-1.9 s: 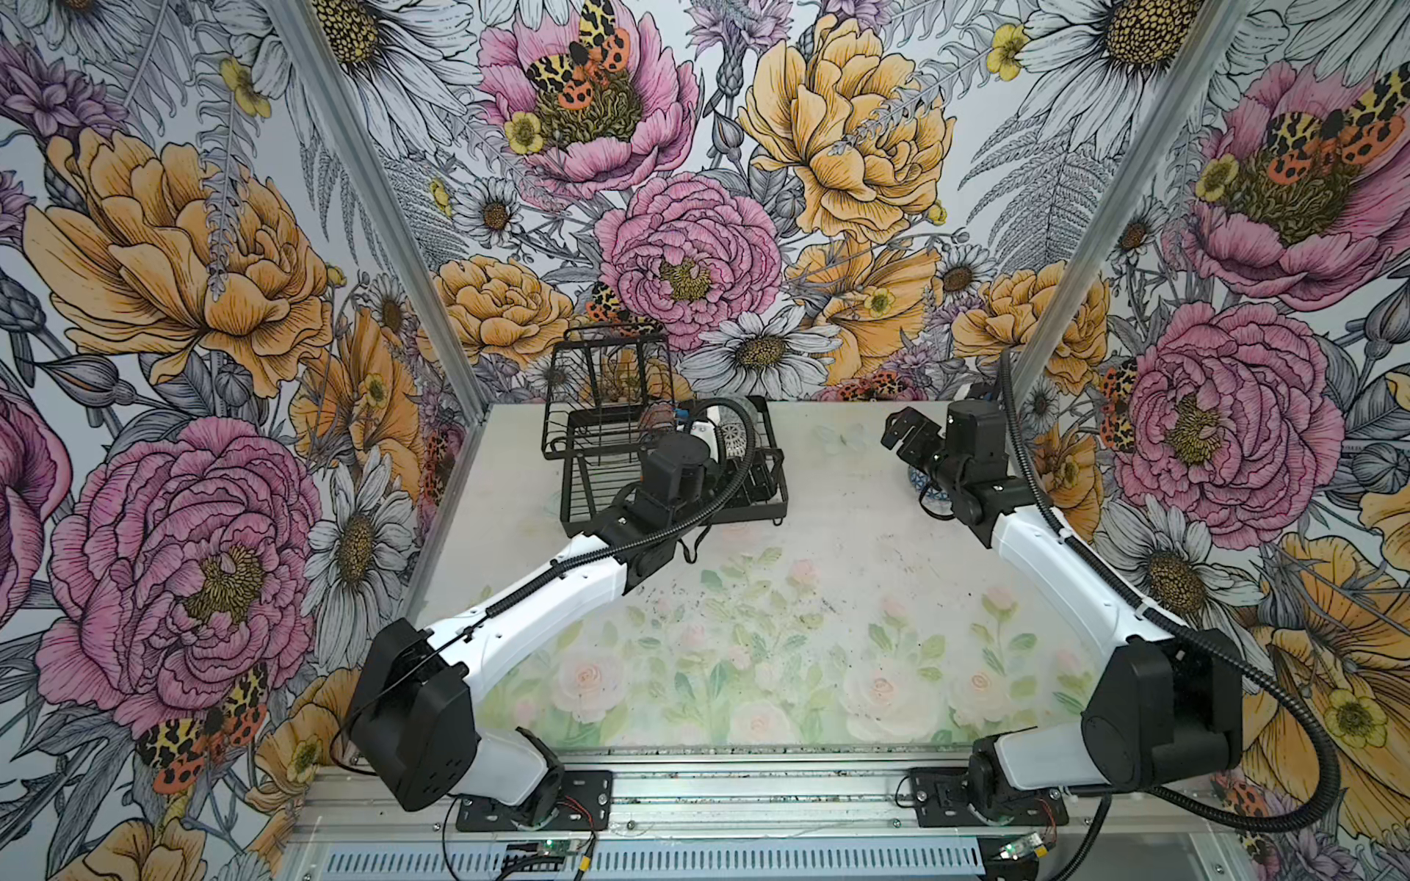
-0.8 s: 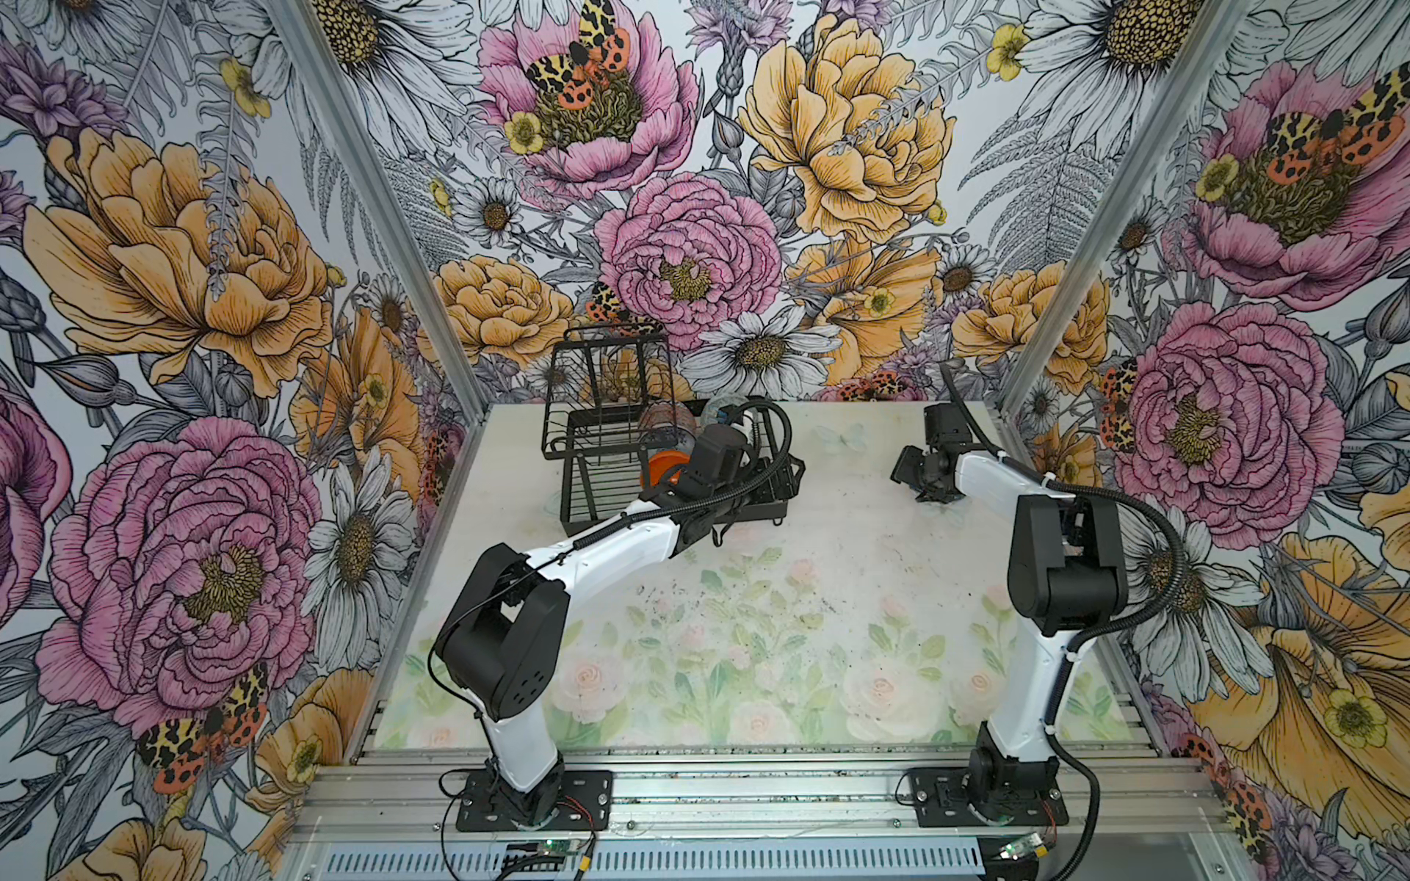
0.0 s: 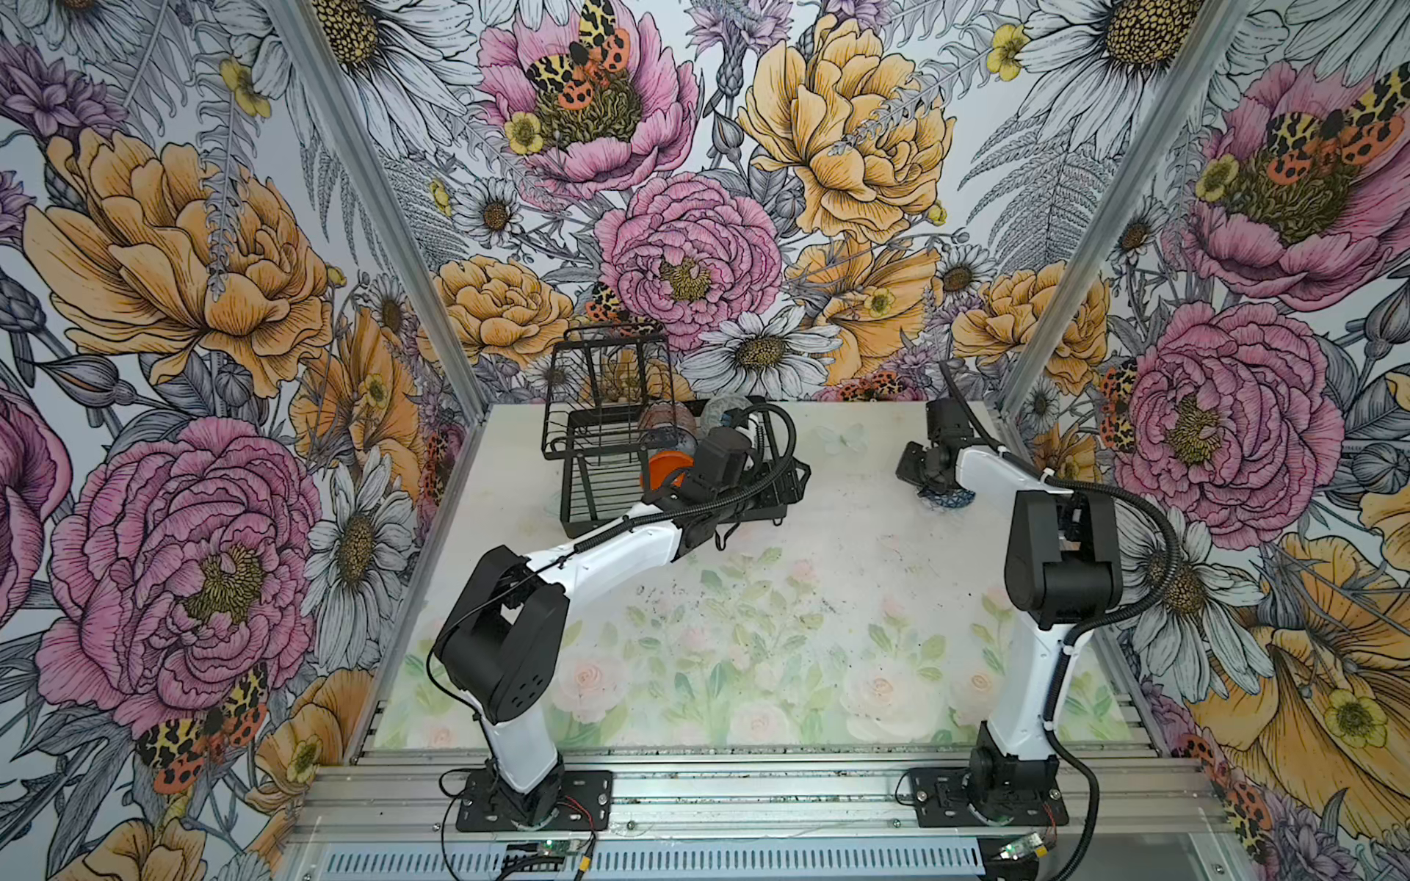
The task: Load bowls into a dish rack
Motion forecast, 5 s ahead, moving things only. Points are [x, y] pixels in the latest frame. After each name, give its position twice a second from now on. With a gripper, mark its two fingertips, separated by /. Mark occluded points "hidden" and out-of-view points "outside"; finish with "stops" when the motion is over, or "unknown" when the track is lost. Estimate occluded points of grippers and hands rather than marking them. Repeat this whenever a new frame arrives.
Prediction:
blue patterned bowl: [945, 485] [923, 513] [890, 557] [850, 570] [835, 564] [829, 560] [825, 559] [826, 559] [824, 563] [820, 567] [817, 574]
left gripper: [808, 467]/[797, 491] [802, 485]/[793, 513] [780, 524]/[771, 553] [765, 541]/[755, 575] [755, 548]/[746, 583] [754, 548]/[745, 584] [762, 552]/[753, 584] [800, 556]/[794, 580] [808, 564]/[804, 586] [804, 569]/[801, 588] [801, 573]/[798, 589]
right gripper: [908, 449]/[901, 476] [888, 473]/[881, 504] [853, 522]/[848, 555] [807, 538]/[806, 572] [792, 542]/[792, 577] [789, 540]/[789, 575] [806, 517]/[799, 550] [856, 509]/[849, 541] [873, 509]/[868, 538] stops

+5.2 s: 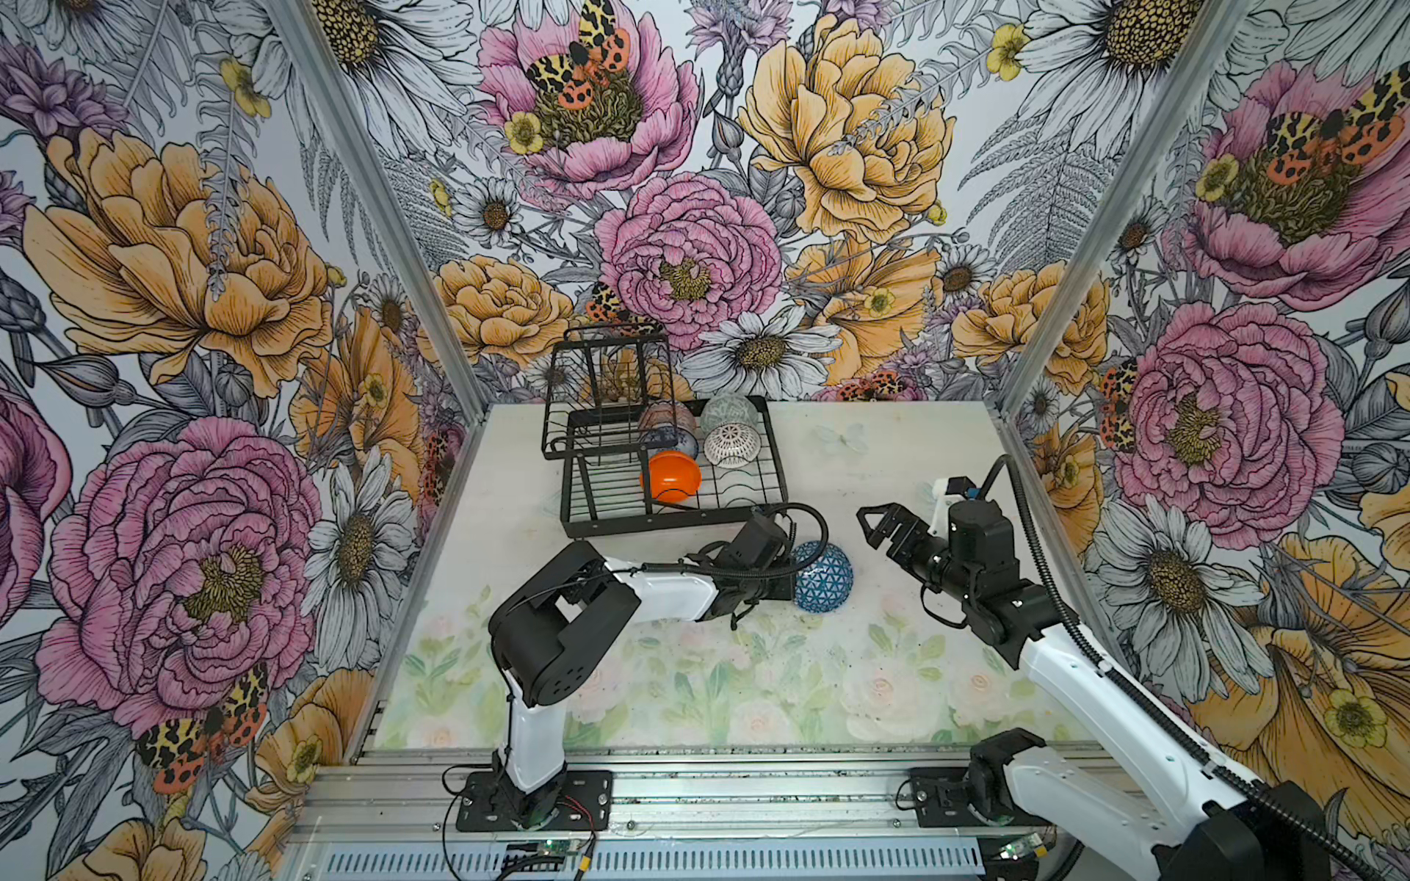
blue patterned bowl: [817, 577] [780, 533] [764, 501] [760, 481] [751, 474] [742, 468] [737, 464] [733, 457] [728, 442] [730, 433] [732, 429]
left gripper: [800, 575]/[797, 590] [756, 537]/[761, 551] [736, 512]/[747, 522] [732, 496]/[745, 503] [725, 489]/[738, 496] [722, 486]/[735, 493] [720, 484]/[733, 490] [715, 477]/[728, 483] [709, 463]/[722, 468] [708, 454]/[725, 459] [709, 451]/[736, 456]
right gripper: [859, 511]/[870, 542] [836, 480]/[855, 517] [805, 452]/[828, 492] [774, 431]/[799, 473] [756, 427]/[782, 469] [747, 431]/[770, 468] [741, 434]/[764, 466] [736, 429]/[760, 460] [732, 413]/[755, 444] [735, 400]/[754, 432] [735, 397]/[754, 427]

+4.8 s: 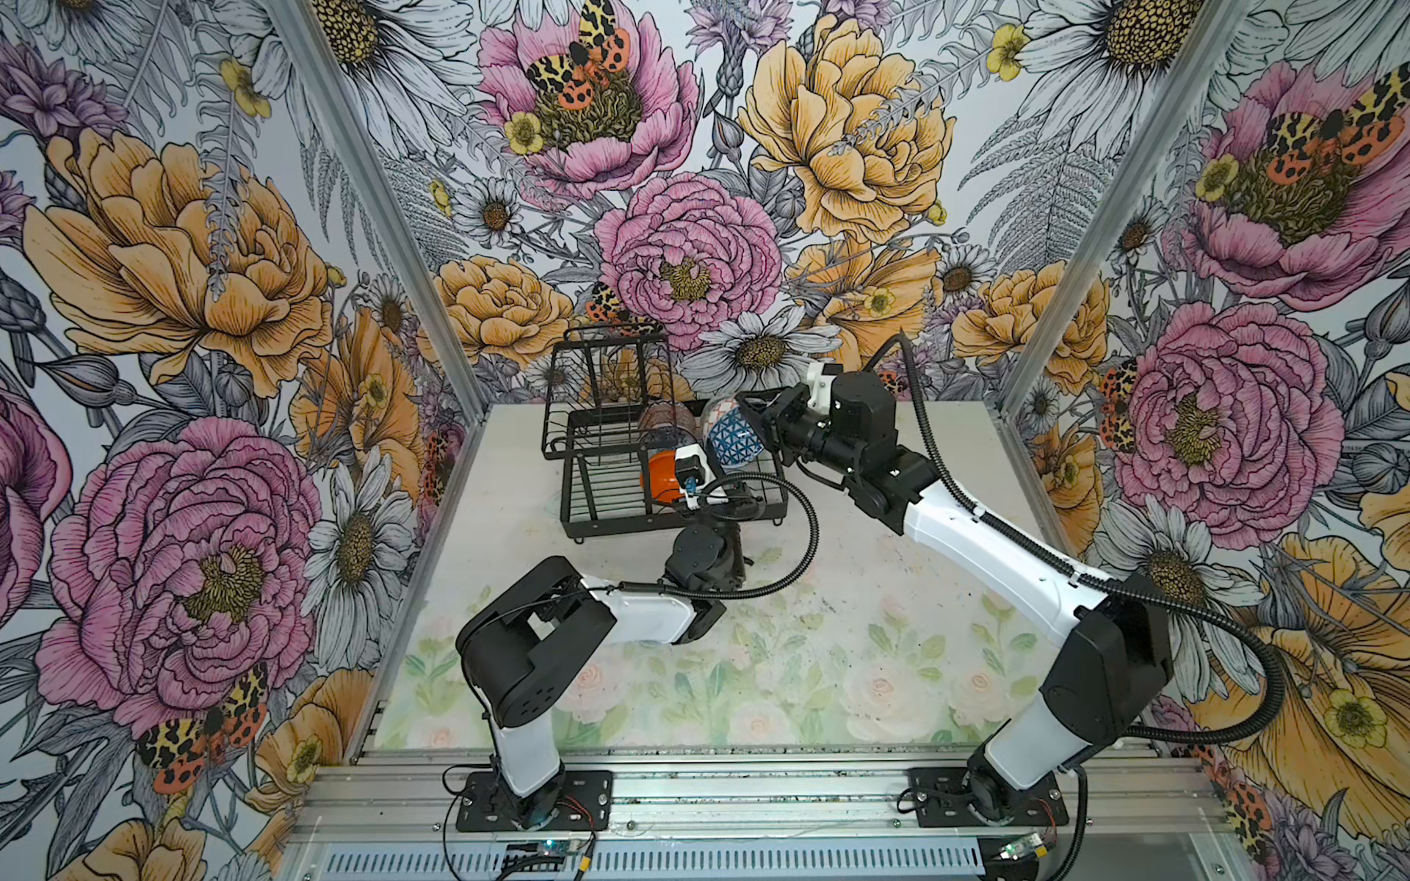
blue patterned bowl: [732, 432] [732, 425] [737, 412] [746, 395] [748, 402] [743, 423] [734, 454] [730, 459] stops
left gripper: [709, 452]/[732, 456] [707, 449]/[743, 456] [706, 454]/[744, 459] [690, 457]/[731, 461] [654, 448]/[690, 457] [644, 436]/[674, 448] [652, 421]/[674, 436] stops
right gripper: [738, 399]/[756, 429] [732, 394]/[751, 423] [736, 384]/[752, 406] [745, 372]/[758, 391] [753, 382]/[763, 400] [748, 404]/[758, 421] [736, 434]/[747, 452] [733, 441]/[744, 458] stops

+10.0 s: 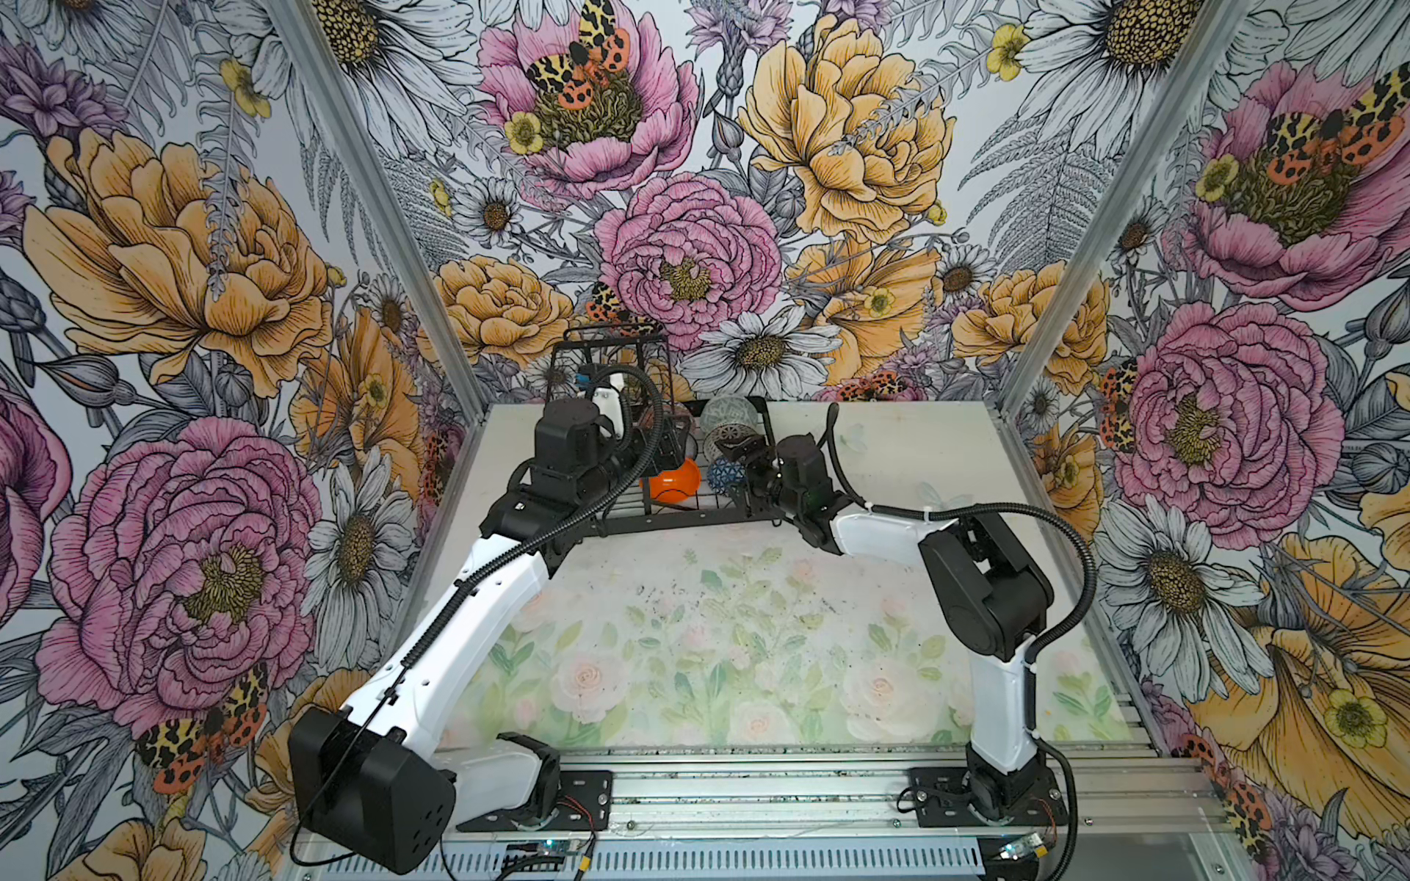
left gripper: [652, 421]/[674, 438] [624, 415]/[646, 435] [547, 444]/[581, 460] [481, 521]/[532, 509] [451, 588]/[520, 534] [459, 571]/[527, 523] [462, 563]/[527, 515] [471, 555]/[538, 513] [485, 542]/[557, 518] [499, 531]/[572, 513] [507, 524]/[579, 507]
right gripper: [725, 445]/[745, 478] [763, 417]/[776, 461] [838, 410]/[848, 453] [916, 444]/[912, 479] [958, 482]/[953, 515] [948, 503]/[1001, 540] [942, 510]/[1023, 541] [936, 517]/[1025, 543] [928, 516]/[1009, 541] stops

